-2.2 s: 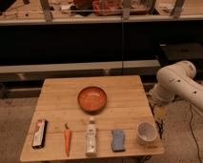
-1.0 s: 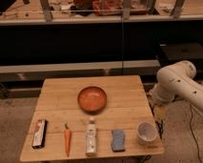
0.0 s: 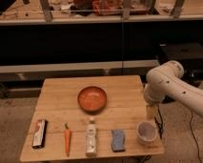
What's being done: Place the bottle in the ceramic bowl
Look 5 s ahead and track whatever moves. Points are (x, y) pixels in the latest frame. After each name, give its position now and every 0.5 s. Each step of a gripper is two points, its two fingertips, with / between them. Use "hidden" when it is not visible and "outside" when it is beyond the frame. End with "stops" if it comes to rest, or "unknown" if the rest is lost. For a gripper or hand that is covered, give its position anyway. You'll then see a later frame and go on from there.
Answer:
robot's right gripper: (149, 116)/(142, 93) (142, 115)/(135, 93) (138, 115)/(129, 93) (134, 114)/(122, 93) (128, 113)/(114, 93) (124, 113)/(109, 95) (121, 113)/(104, 96) (118, 113)/(99, 98) (114, 114)/(95, 101) (112, 115)/(92, 105) (110, 117)/(89, 109)

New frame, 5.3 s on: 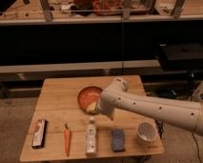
robot's right gripper: (109, 118)/(88, 111) (108, 119)/(86, 115) (107, 120)/(85, 118) (106, 121)/(84, 120) (106, 123)/(84, 123) (106, 125)/(84, 126) (106, 128)/(83, 129) (105, 128)/(83, 130) (105, 129)/(83, 131) stops

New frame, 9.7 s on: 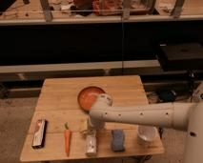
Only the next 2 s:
clear plastic bottle: (91, 138) (91, 138) (92, 137) (94, 134) (96, 129)
robot's right gripper: (102, 129)/(80, 132) (101, 129)/(81, 131) (98, 129)/(84, 131) (92, 126)/(90, 126) (92, 123)/(91, 123)

